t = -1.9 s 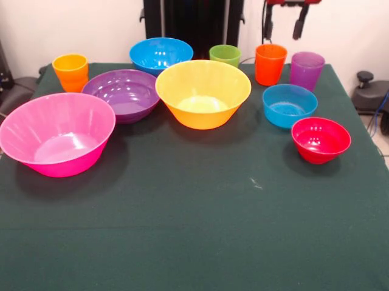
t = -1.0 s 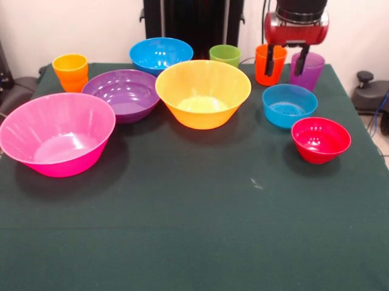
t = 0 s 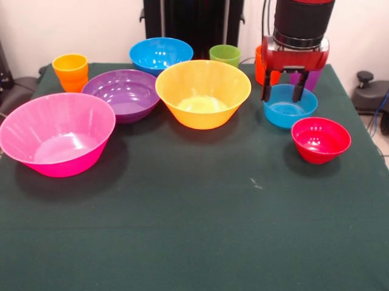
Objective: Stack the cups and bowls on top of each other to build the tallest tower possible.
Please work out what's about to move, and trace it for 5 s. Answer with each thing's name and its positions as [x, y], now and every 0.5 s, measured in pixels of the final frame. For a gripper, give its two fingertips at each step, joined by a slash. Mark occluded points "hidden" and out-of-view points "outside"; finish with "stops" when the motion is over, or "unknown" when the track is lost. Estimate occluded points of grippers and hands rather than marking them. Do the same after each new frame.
gripper: [294, 102]/[272, 101] [293, 91]/[271, 90] [286, 88]/[264, 87] [282, 97]/[261, 95] [280, 104]/[260, 103] [278, 105]/[258, 104] [278, 109]/[258, 108] [277, 120]/[258, 119] [277, 115]/[258, 115] [280, 104]/[261, 103] [282, 98]/[263, 97]

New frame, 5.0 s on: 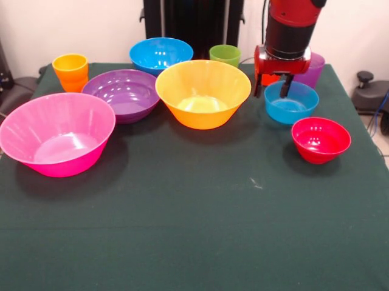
small translucent blue bowl: [291, 102] [291, 102] [291, 102] [291, 102] [291, 102] [291, 102] [297, 101] [297, 101] [303, 104] [300, 101] [301, 97]
gripper: [282, 98]/[263, 97] [282, 99]/[263, 99] [282, 102]/[264, 102] [278, 103]/[261, 103] [277, 109]/[260, 109] [277, 109]/[260, 109] [273, 108]/[272, 108] [273, 110]/[273, 109] [278, 108]/[278, 108] [275, 107]/[275, 107] [272, 102]/[272, 102]

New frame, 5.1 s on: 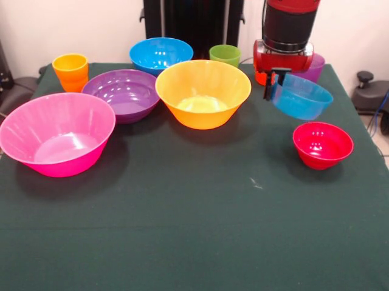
small translucent blue bowl: [301, 96] [312, 91] [318, 89] [321, 85] [324, 90] [322, 93] [321, 97] [311, 110] [291, 132] [255, 150] [245, 157]
gripper: [272, 101]/[272, 101] [284, 95]/[284, 95] [289, 94]/[289, 94] [291, 90]/[291, 90] [293, 94]/[293, 94] [290, 99]/[290, 99] [286, 100]/[286, 100] [279, 113]/[279, 113] [258, 137]/[258, 137] [219, 152]/[219, 152] [208, 158]/[208, 158]

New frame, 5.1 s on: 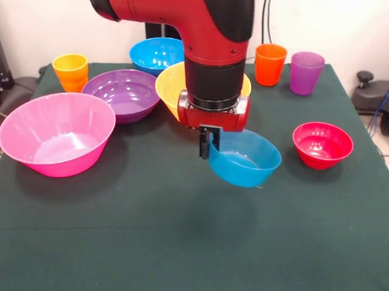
small translucent blue bowl: [244, 158] [244, 156] [223, 157] [199, 159] [216, 174] [225, 182] [227, 184] [226, 183] [226, 189] stops
gripper: [211, 159]/[211, 159] [209, 159]/[209, 159] [177, 154]/[177, 154] [161, 161]/[161, 161] [187, 179]/[187, 179] [197, 189]/[197, 189] [198, 194]/[198, 194] [197, 194]/[197, 194] [206, 196]/[183, 195] [204, 191]/[181, 190] [217, 137]/[192, 136]

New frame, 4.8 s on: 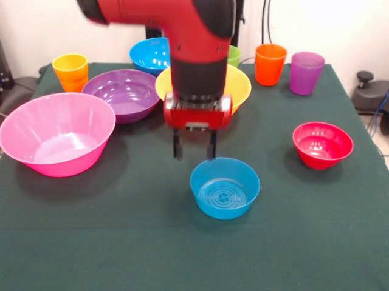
gripper: [208, 161]/[184, 159] [235, 119]/[210, 118] [272, 98]/[248, 98] [267, 86]/[244, 86] [258, 80]/[236, 80] [253, 77]/[232, 76] [244, 75]/[223, 74] [243, 77]/[223, 77] [247, 86]/[228, 86] [251, 87]/[232, 87] [251, 87]/[232, 88]

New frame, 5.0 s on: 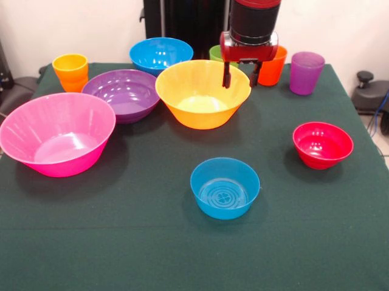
large yellow bowl: [203, 94] [203, 94] [203, 94] [202, 93] [198, 93] [198, 92] [204, 94] [203, 96] [195, 95] [195, 93] [199, 76]
gripper: [251, 87]/[232, 88] [256, 92]/[237, 93] [259, 99]/[240, 100] [256, 93]/[237, 94] [246, 88]/[228, 88] [245, 95]/[228, 96] [251, 97]/[234, 98] [240, 96]/[233, 96] [235, 95]/[233, 95] [237, 91]/[235, 91] [243, 71]/[241, 71]

